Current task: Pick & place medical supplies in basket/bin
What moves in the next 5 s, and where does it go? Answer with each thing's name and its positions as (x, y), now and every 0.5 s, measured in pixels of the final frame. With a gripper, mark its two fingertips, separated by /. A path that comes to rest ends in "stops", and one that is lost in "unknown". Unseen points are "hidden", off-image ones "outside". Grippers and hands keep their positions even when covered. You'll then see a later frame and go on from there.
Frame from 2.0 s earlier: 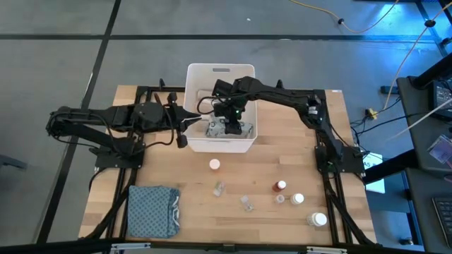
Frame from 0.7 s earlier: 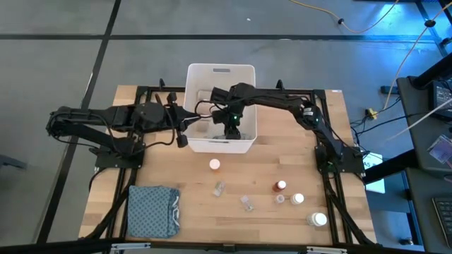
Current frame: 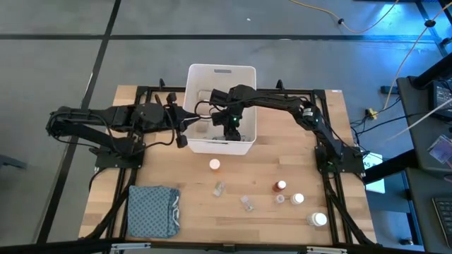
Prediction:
robot's left gripper: (200, 116)/(200, 118) (199, 114)/(200, 116) (199, 112)/(199, 114) (189, 107)/(189, 109) (179, 115)/(179, 117) stops
robot's right gripper: (226, 144)/(225, 136) (227, 151)/(224, 144) (228, 143)/(225, 134) (229, 128)/(229, 117) (255, 152)/(259, 139) (270, 186)/(277, 175) (278, 188)/(287, 179) (277, 187)/(285, 180) (278, 187)/(283, 182) stops

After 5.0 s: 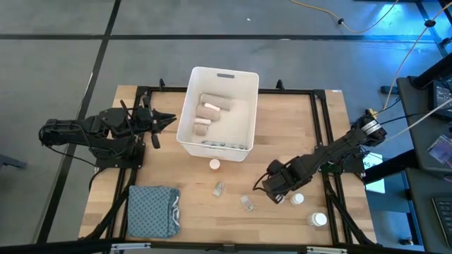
white plastic bin: (219, 114) (219, 114) (219, 114) (219, 114) (219, 114) (219, 113) (220, 112) (222, 111) (225, 110) (228, 109) (229, 109)
grey patterned fabric pack: (224, 147) (224, 147) (224, 147) (224, 147) (224, 147) (225, 146) (227, 144) (227, 144) (231, 143) (233, 143) (235, 142)
robot's left gripper: (177, 116)/(178, 118) (177, 117)/(178, 119) (177, 117)/(177, 118) (177, 116)/(177, 118) (177, 116)/(177, 118) (176, 118)/(177, 120) (176, 119)/(177, 120) (176, 119)/(177, 120) (178, 120)/(179, 121) (182, 122)/(183, 123) (190, 128)/(191, 130)
robot's right gripper: (281, 188)/(284, 184) (271, 151)/(275, 146) (244, 104)/(246, 99) (242, 100)/(245, 96) (242, 102)/(244, 98) (237, 100)/(239, 96) (241, 101)/(243, 97) (250, 99)/(251, 94) stops

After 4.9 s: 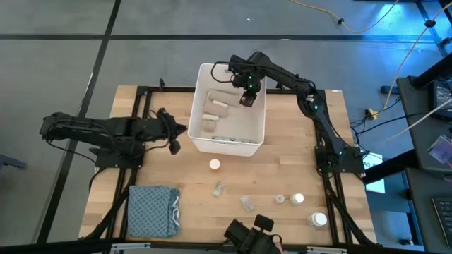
robot's left gripper: (187, 127)/(188, 129) (196, 130)/(196, 131) (196, 131)/(197, 133) (197, 132)/(197, 134) (197, 134)/(197, 135) (197, 134)/(197, 135) (195, 131)/(195, 133) (185, 125)/(186, 128) stops
robot's right gripper: (251, 99)/(253, 95) (252, 99)/(253, 95) (250, 97)/(251, 93) (252, 98)/(254, 94) (252, 98)/(255, 94) (251, 99)/(255, 93) (250, 96)/(254, 89) (246, 97)/(250, 90) (242, 139)/(246, 130) (257, 199)/(267, 184) (291, 214)/(308, 209)

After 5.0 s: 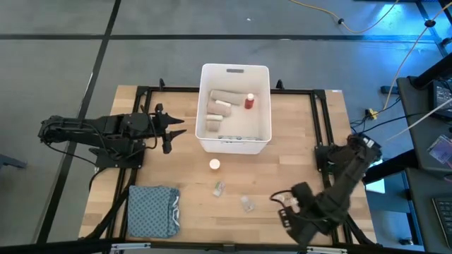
robot's right gripper: (291, 214)/(308, 209) (316, 213)/(334, 210) (316, 211)/(333, 205) (314, 216)/(329, 208) (314, 223)/(327, 216) (316, 221)/(324, 217) stops

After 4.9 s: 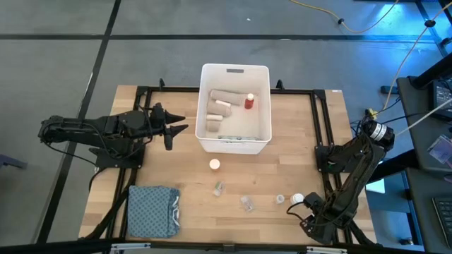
large white pill bottle: hidden (287, 214) (266, 172) (249, 118) (244, 100) (244, 103) hidden hidden hidden (246, 112) (246, 112)
robot's left gripper: (186, 118)/(188, 125) (186, 118)/(188, 125) (186, 118)/(188, 125) (186, 118)/(188, 126) (185, 120)/(187, 127) (185, 120)/(188, 128) (185, 121)/(187, 129) (184, 121)/(187, 129) (184, 121)/(187, 129) (184, 121)/(187, 129) (188, 134)/(187, 143)
robot's right gripper: (315, 224)/(322, 218) (306, 225)/(314, 220) (271, 182)/(277, 174) (250, 112)/(255, 104) (248, 106)/(251, 98) (248, 109)/(251, 102) (248, 114)/(251, 107) (247, 115)/(251, 107) (247, 113)/(251, 103) (243, 110)/(247, 97) (246, 145)/(250, 130)

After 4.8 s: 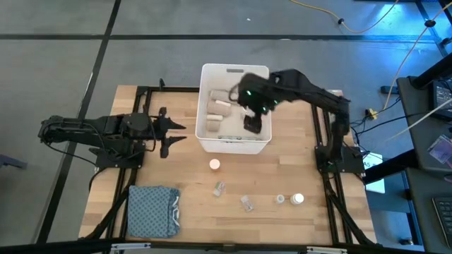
robot's right gripper: (245, 123)/(249, 109) (259, 183)/(267, 169) (299, 200)/(311, 195) (302, 193)/(313, 188) (297, 198)/(308, 193) (294, 200)/(306, 195) (290, 203)/(302, 197) (293, 201)/(305, 195) (292, 200)/(303, 195) (293, 200)/(301, 197) (292, 202)/(299, 198)

